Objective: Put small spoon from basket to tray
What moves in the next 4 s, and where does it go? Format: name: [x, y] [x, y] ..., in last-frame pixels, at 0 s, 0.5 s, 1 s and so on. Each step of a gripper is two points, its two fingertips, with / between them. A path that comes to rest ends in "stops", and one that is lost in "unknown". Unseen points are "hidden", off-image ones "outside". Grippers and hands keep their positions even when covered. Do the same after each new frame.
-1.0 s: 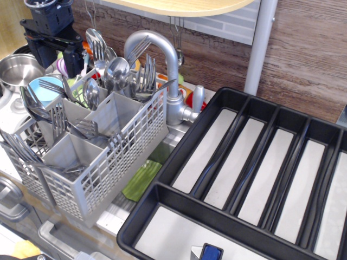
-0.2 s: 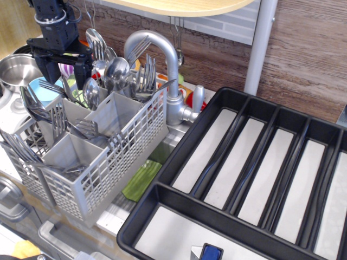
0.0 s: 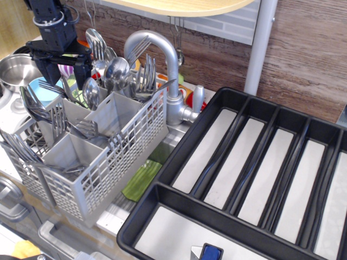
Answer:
small metal spoon: [83, 116] [82, 116] [81, 115] [86, 63] [94, 38] [159, 69] [176, 92] [179, 120] [183, 138]
black robot gripper: [52, 86]/[81, 89] [55, 85]/[72, 87] [59, 84]/[63, 86] outside outside [142, 32]/[148, 33] [153, 58]/[160, 60] [159, 91]/[167, 93] [169, 110]/[178, 113]

